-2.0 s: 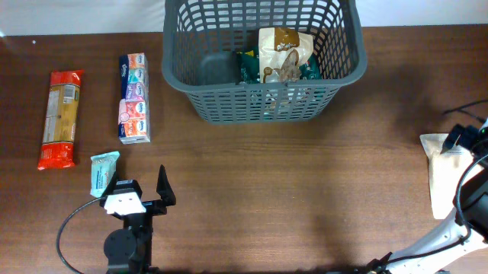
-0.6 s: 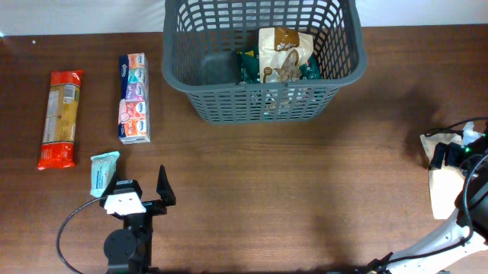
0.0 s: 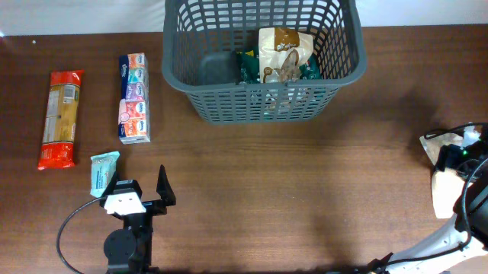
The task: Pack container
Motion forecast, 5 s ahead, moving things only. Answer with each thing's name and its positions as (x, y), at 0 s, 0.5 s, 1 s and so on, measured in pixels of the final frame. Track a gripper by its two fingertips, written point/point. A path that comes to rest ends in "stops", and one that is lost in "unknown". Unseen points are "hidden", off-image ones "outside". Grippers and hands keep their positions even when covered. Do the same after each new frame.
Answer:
cream plastic pouch: (454, 174) (453, 161) (459, 133) (463, 52) (367, 19) (314, 31) (302, 42) (299, 47) (296, 52) stops
robot's right gripper: (436, 170)/(463, 178) (450, 172)/(450, 172) (457, 136)/(457, 136) (481, 20)/(482, 20) outside (305, 7)/(305, 7) (295, 44)/(295, 44) (291, 60)/(298, 58) (280, 59)/(308, 49) outside outside

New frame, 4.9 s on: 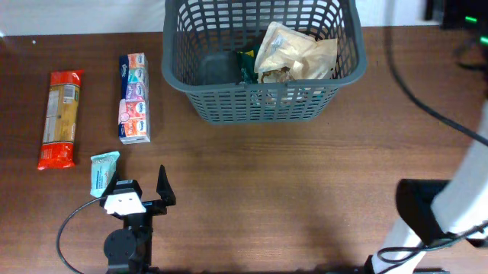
robot's left gripper: (120, 174)/(160, 168) (120, 174)/(160, 168) (120, 174)/(160, 168) (119, 172)/(159, 166) (125, 160)/(170, 166) (16, 152)/(104, 156) (50, 86)/(116, 91) (95, 95)/(139, 101) (103, 82)/(144, 87) (83, 66)/(126, 67) (92, 82)/(130, 80)
robot's right gripper: outside outside (476, 72)/outside stops

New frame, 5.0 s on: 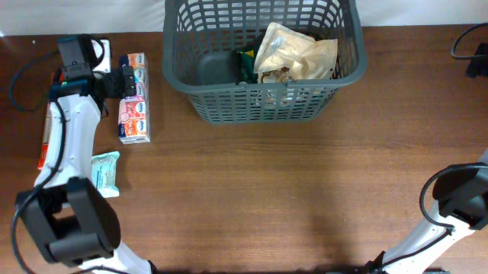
multicoloured tissue multipack: (134, 98) (134, 98) (134, 98) (134, 98) (134, 97) (129, 85) (116, 55) (148, 25) (187, 3) (231, 12) (229, 20)
robot's left gripper: (92, 82)/(130, 80) (111, 96)/(145, 94) (111, 92)/(145, 91) (115, 110)/(148, 107) (120, 119)/(152, 116) (132, 113)/(137, 113) (118, 81)/(124, 81) (101, 25)/(109, 25) outside (224, 16)/(230, 21) (227, 32)/(231, 38)

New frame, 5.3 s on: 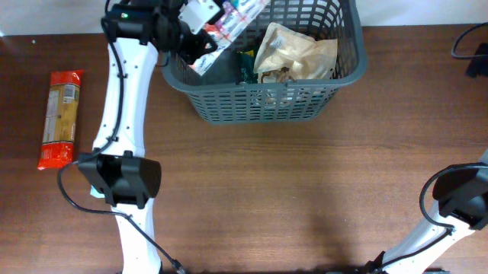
multicoloured tissue multipack: (228, 24) (235, 32) (240, 45) (239, 62) stops
robot's left gripper: (209, 41)/(213, 45) (215, 47)/(219, 52) (214, 44)/(225, 57) (209, 38)/(231, 63) outside/(216, 15) (58, 2)/(113, 9) outside/(26, 65) (39, 100)/(78, 91) (16, 108)/(59, 108) (31, 119)/(69, 118) (46, 127)/(80, 124)

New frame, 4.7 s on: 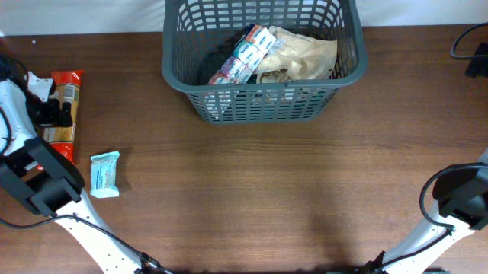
red-ended spaghetti packet: (60, 119) (60, 119) (60, 119) (60, 119) (61, 116) (60, 113) (77, 48) (113, 8) (197, 3) (231, 20) (237, 33)
robot's left gripper: (37, 125)/(73, 124) (46, 126)/(80, 122) (43, 127)/(77, 123) (48, 135)/(81, 130) (57, 136)/(75, 134) (62, 131)/(65, 130) (84, 72)/(87, 72) outside outside (226, 30)/(229, 31) (231, 54)/(234, 56)

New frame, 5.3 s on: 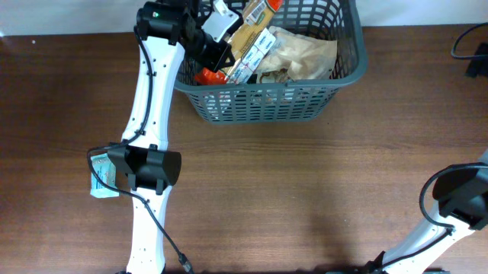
red-ended spaghetti packet: (239, 40) (235, 48) (235, 50) (238, 57) stops
robot's left gripper: (229, 59)/(231, 61) (223, 67)/(225, 68) (223, 67)/(225, 69) (214, 63)/(236, 78) (211, 45)/(240, 63) outside/(170, 9) (53, 24)/(115, 29) (66, 80)/(120, 80) (60, 115)/(107, 107) (100, 161)/(135, 151) (81, 166)/(121, 160)

